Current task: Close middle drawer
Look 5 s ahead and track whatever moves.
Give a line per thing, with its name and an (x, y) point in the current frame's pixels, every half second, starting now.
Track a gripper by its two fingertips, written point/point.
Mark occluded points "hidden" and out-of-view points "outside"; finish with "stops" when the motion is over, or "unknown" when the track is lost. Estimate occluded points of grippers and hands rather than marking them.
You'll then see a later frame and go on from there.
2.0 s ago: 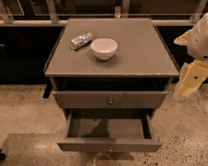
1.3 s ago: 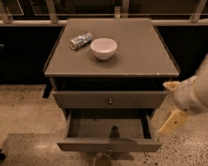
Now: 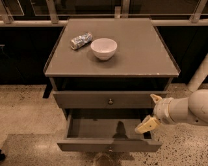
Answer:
grey wooden drawer with knob: (110, 130) (110, 130) (110, 130) (110, 130) (110, 130) (110, 130) (110, 130) (110, 130) (110, 128) (110, 125) (110, 122)
robot gripper: (136, 131)/(151, 95) (134, 141)/(154, 111) (134, 141)/(151, 120) (136, 135)/(144, 125) (139, 132)/(142, 128) (141, 136)/(143, 134) (142, 146)/(144, 145) (140, 151)/(142, 149) (138, 150)/(140, 148) (136, 145)/(138, 144) (135, 141)/(137, 139)

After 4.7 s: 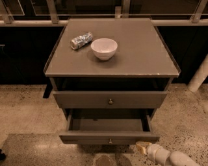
grey wooden drawer with knob: (110, 124) (110, 121) (110, 118) (109, 115) (109, 112) (109, 111) stops
robot gripper: (136, 144)/(137, 142) (135, 139)/(136, 137) (133, 134)/(135, 132) (133, 131)/(134, 129) (132, 128)/(134, 126) (131, 124)/(132, 122) (130, 123)/(132, 122) (132, 128)/(134, 127) (137, 144)/(139, 142) (138, 146)/(140, 143) (136, 147)/(142, 142)

